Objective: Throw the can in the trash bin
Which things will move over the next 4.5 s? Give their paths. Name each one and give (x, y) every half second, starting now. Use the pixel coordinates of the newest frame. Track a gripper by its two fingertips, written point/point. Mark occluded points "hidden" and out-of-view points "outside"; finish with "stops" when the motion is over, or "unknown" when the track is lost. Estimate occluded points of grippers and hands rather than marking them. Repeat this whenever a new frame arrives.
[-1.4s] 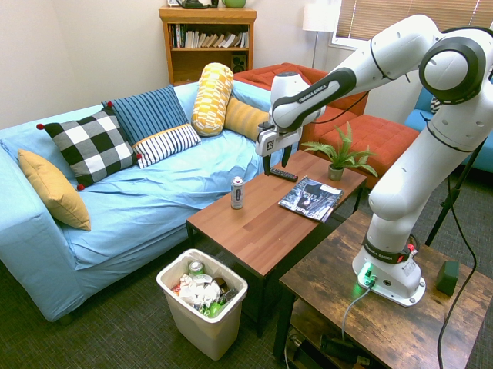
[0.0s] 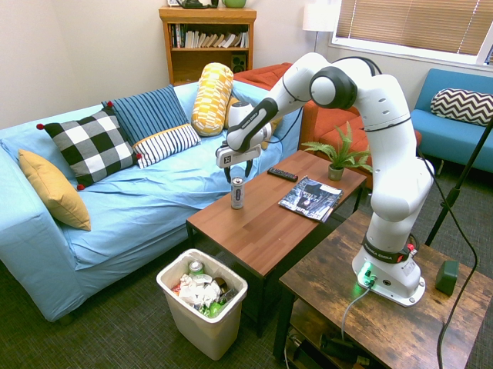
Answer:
silver drink can: (237, 193) (237, 193) (237, 193) (234, 194) (222, 193) (214, 210) (208, 227) (205, 235) (195, 252) (193, 258)
robot gripper: (230, 183)/(246, 177) (227, 192)/(245, 185) (229, 192)/(244, 186) (227, 192)/(240, 186) (216, 193)/(228, 185) (207, 211)/(218, 201) (202, 229)/(212, 218) (198, 238)/(208, 225) (190, 255)/(199, 242) (187, 261)/(196, 248)

